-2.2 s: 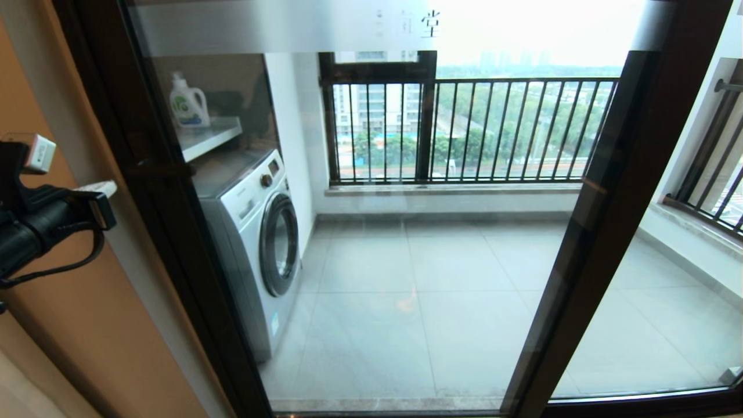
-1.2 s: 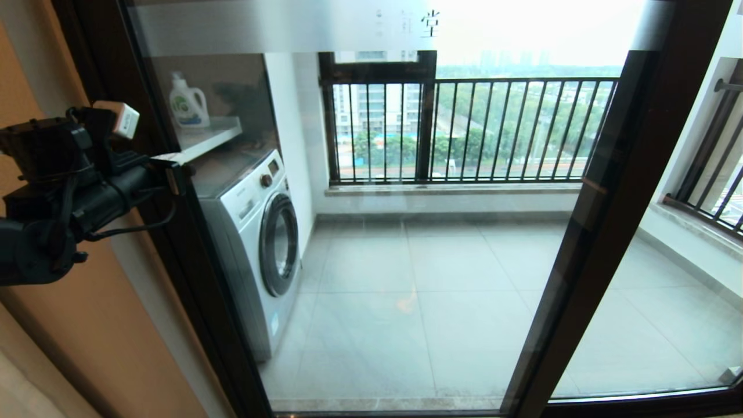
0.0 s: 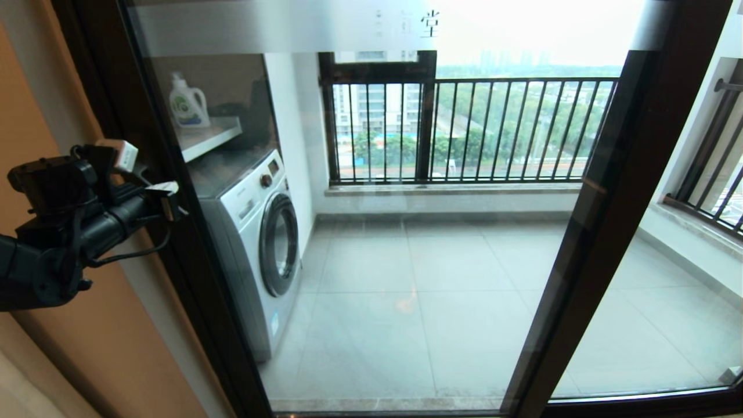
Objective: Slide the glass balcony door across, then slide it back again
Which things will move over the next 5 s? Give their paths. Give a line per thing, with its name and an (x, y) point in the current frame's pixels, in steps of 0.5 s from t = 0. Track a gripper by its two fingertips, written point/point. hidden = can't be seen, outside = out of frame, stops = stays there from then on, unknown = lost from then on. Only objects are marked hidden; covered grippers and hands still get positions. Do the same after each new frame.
robot's left gripper: (177, 178)/(179, 178) (170, 187)/(172, 187) (161, 195)/(163, 195) (156, 198)/(158, 198) (146, 194)/(148, 194) (121, 190)/(123, 190) (120, 184)/(122, 184) (130, 175)/(132, 176) (145, 171)/(147, 171) (161, 171)/(163, 171) (173, 172)/(175, 172)

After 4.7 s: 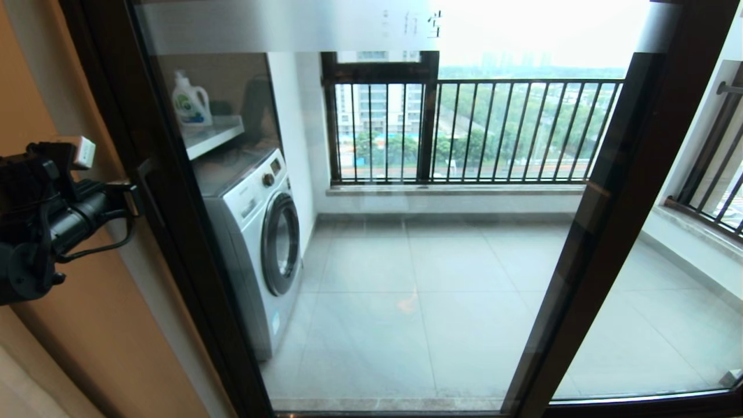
dark-framed sliding glass door: (395, 188) (395, 188) (395, 188) (395, 188) (395, 188) (395, 188) (395, 188) (397, 188) (401, 188) (424, 189) (450, 189)
robot's left gripper: (167, 171)/(169, 172) (174, 172)/(176, 172) (173, 172)/(175, 172) (173, 173)/(175, 173) (164, 169)/(166, 169) (126, 168)/(128, 168) (131, 164)/(133, 164) (168, 161)/(170, 161) (174, 166)/(175, 166) (193, 165)/(195, 165) (202, 166)/(204, 166)

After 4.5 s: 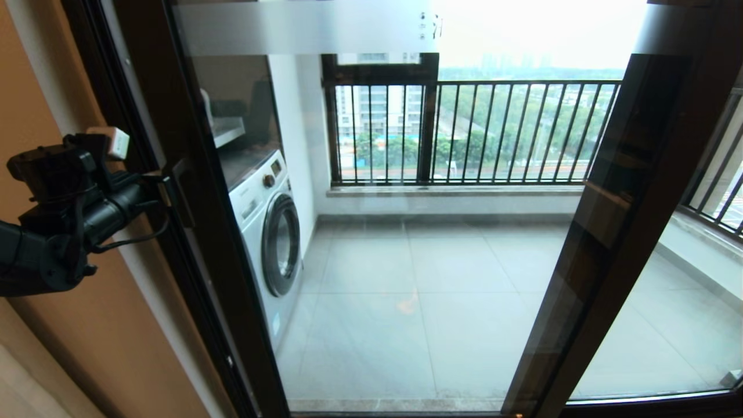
dark-framed sliding glass door: (426, 189) (452, 189) (477, 189) (488, 189) (497, 189) (520, 190) (542, 192) (554, 192) (557, 192) (564, 193) (574, 193)
robot's left gripper: (193, 165)/(195, 165) (203, 166)/(205, 166) (229, 161)/(230, 162) (255, 156)/(257, 157) (281, 159)/(282, 159) (297, 161)/(299, 161) (315, 156)/(317, 157) (335, 156)/(336, 156) (352, 160)/(354, 160) (365, 165)/(366, 165) (360, 162)/(361, 163)

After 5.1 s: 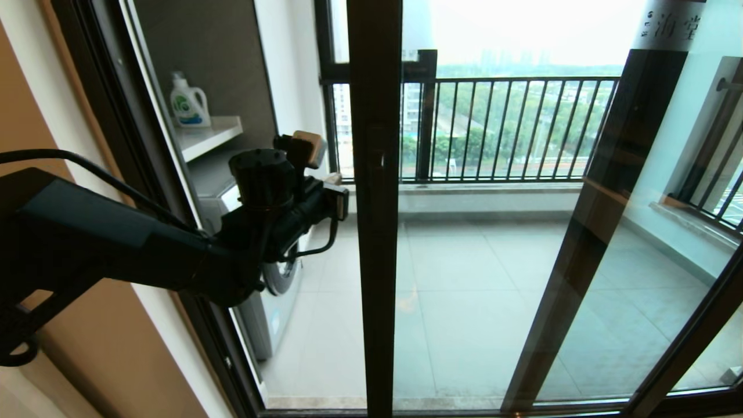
robot's left gripper: (344, 168)/(346, 168) (230, 185)/(232, 185) (98, 218)/(100, 218) outside outside outside outside stops
robot's right gripper: outside outside outside outside outside outside outside outside outside outside (645, 270)/(646, 269)

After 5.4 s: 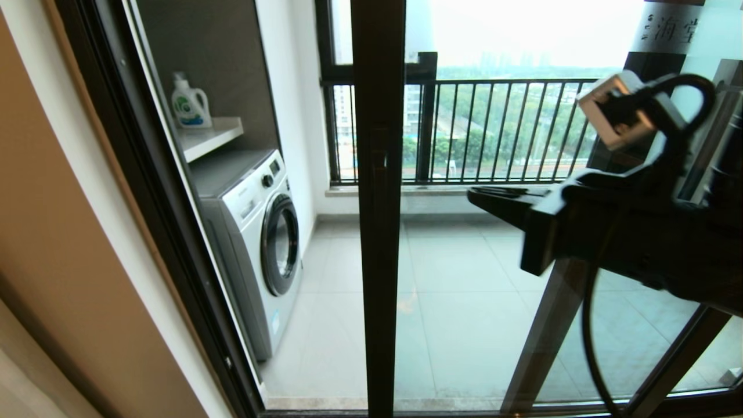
dark-framed sliding glass door: (578, 194) (578, 194) (578, 194) (578, 194) (580, 194) (585, 194) (597, 196) (616, 198) (635, 198) (647, 199) (650, 200)
robot's right gripper: (454, 182)/(456, 181) (354, 159)/(356, 158) (354, 157)/(356, 157) (345, 155)/(347, 155) (364, 158)/(366, 158) (379, 157)/(380, 157) (397, 157)/(398, 157) (425, 159)/(427, 159) (428, 146)/(429, 146) (443, 147)/(444, 147) (485, 152)/(487, 152)

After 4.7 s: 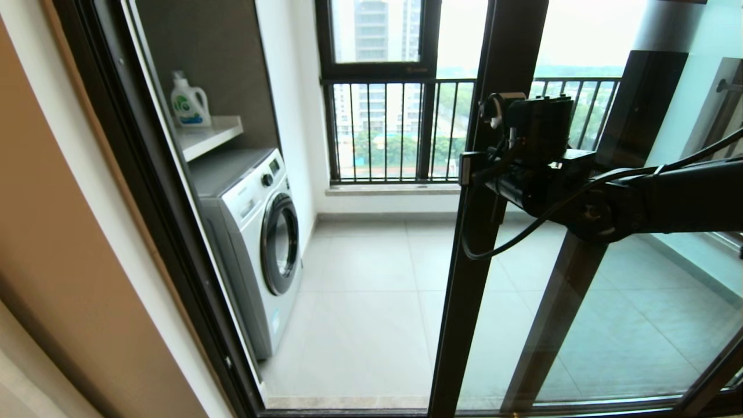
dark-framed sliding glass door: (650, 200) (650, 200) (650, 200) (650, 200) (652, 200) (661, 202) (676, 203) (689, 204) (695, 205) (701, 206) (708, 208)
robot's right gripper: (462, 151)/(464, 151) (503, 149)/(505, 149) (508, 147)/(510, 147) (470, 151)/(471, 151) (479, 156)/(480, 156) (503, 159)/(505, 159) (525, 160)/(527, 160) (528, 152)/(530, 152) (532, 149)/(534, 149) (553, 153)/(555, 153) (569, 154)/(571, 154)

